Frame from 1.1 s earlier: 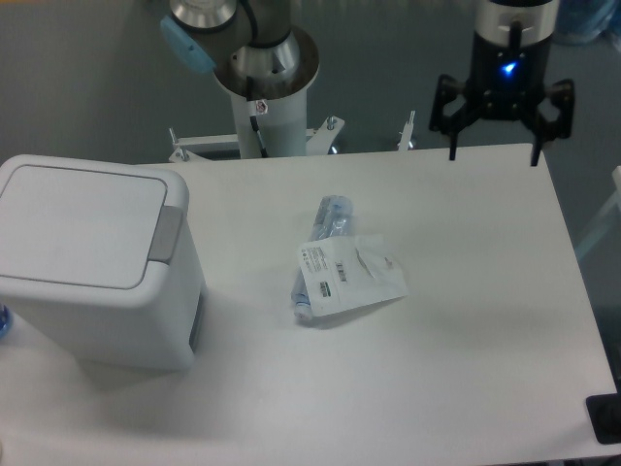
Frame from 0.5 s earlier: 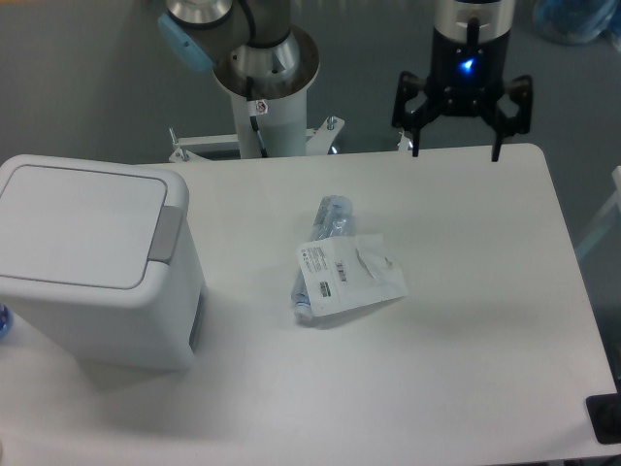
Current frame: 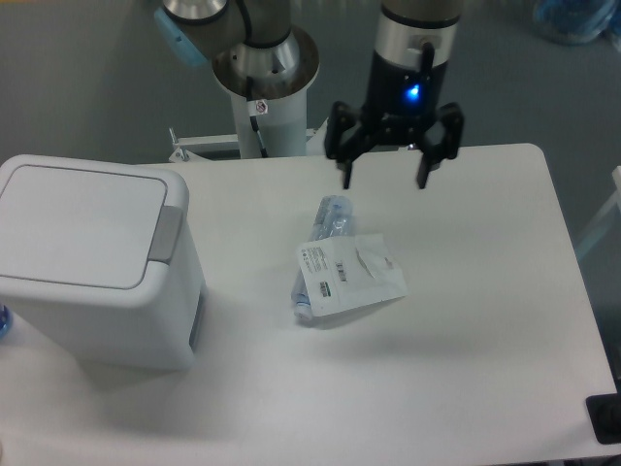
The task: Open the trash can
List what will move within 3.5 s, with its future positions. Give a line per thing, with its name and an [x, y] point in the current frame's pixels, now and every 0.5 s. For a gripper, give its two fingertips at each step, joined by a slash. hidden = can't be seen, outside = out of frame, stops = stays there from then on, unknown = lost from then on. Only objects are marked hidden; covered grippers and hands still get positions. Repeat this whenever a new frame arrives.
gripper: [411, 186]/[342, 186] [329, 216]/[261, 210] [281, 248]/[212, 239] [267, 247]/[199, 236] [253, 245]/[184, 233] [250, 251]/[182, 239] stops

